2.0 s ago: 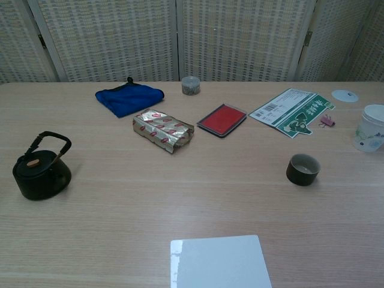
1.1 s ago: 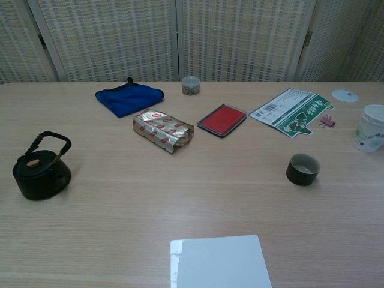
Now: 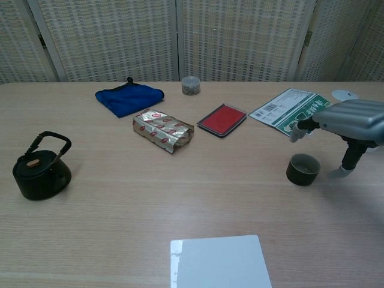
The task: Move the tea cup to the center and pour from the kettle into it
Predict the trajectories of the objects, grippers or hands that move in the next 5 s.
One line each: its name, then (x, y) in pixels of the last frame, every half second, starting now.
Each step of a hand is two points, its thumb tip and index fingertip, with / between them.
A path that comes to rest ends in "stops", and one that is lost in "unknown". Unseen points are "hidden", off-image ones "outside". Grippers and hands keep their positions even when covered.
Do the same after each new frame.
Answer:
small dark tea cup: (303, 170) (303, 170) (299, 168) (271, 162) (218, 159) (181, 165) (160, 170) stops
right robot hand: (329, 175)/(292, 140) (322, 179)/(285, 148) (312, 176)/(286, 155) (282, 172)/(258, 150) (229, 169)/(205, 146) (192, 175)/(169, 152) (170, 179)/(149, 158) (170, 181)/(149, 160) (173, 179)/(145, 153) (198, 160)/(163, 126) (284, 129)/(248, 85)

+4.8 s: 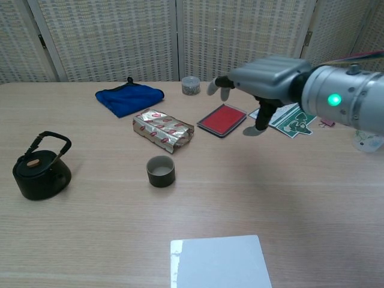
black kettle: (43, 170) (43, 170) (43, 170) (43, 170) (43, 170) (43, 170) (41, 171) (39, 172) (37, 174) (36, 178) (36, 178)
left robot hand: outside outside outside (34, 91)/(45, 107) (51, 102)/(54, 116) (72, 121)/(65, 135) (74, 127)/(65, 143) (61, 123)/(53, 141) (39, 125)/(34, 139) (23, 153)/(24, 140) (0, 175)/(38, 140)
right robot hand: (245, 133)/(209, 92) (361, 122)/(325, 71) outside outside outside outside outside outside outside outside outside

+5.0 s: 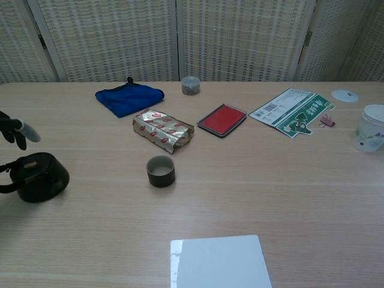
black kettle: (36, 178) (36, 178) (44, 169) (49, 165) (50, 164) (50, 164) (50, 164) (50, 164) (49, 164) (48, 166) (45, 168)
left robot hand: (0, 175)/(38, 140) (0, 188)/(37, 146) (10, 183)/(48, 137) (4, 177)/(42, 131) (3, 184)/(26, 150) (8, 190)/(30, 158) (12, 196)/(36, 162) (10, 200)/(33, 167) (10, 206)/(32, 172) (11, 214)/(31, 183) (11, 219)/(31, 189)

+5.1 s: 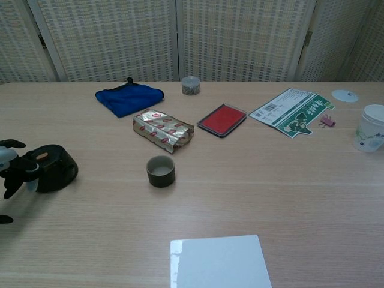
black kettle: (45, 169) (39, 173) (34, 172) (27, 162) (20, 152) (17, 148) (26, 151) (45, 148) (69, 143) (93, 140) (115, 140)
left robot hand: (11, 220)/(31, 190) (33, 178)/(13, 175) (45, 142)/(2, 157) (44, 118)/(1, 136) (45, 120)/(0, 120) (42, 115)/(0, 114) (51, 119)/(8, 117) (70, 123)/(27, 118) (94, 123)/(54, 116) (119, 124)/(83, 116) (143, 127)/(110, 119)

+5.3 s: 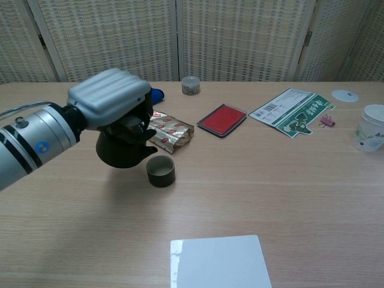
black kettle: (125, 142) (131, 137) (131, 133) (131, 132) (130, 131) (130, 132) (133, 133) (134, 131) (111, 129) (80, 135) (67, 148)
left robot hand: (154, 132)/(123, 123) (160, 131)/(132, 123) (160, 131)/(133, 123) (159, 131)/(132, 123) (157, 131)/(131, 124) (157, 131)/(131, 124) (160, 129)/(132, 122) (156, 117)/(123, 110) (128, 99)/(93, 100) (98, 95)/(61, 109) (85, 102)/(47, 123)

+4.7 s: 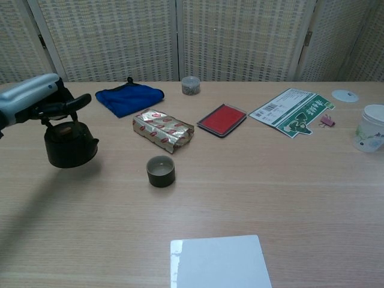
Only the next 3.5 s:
black kettle: (70, 139) (65, 154) (62, 157) (61, 161) (63, 162) stops
left robot hand: (89, 97)/(51, 118) (82, 105)/(45, 127) (80, 114)/(41, 133) (81, 123)/(44, 142) (81, 126)/(60, 145) (72, 117)/(71, 126) (38, 123)/(38, 113) (14, 130)/(12, 107)

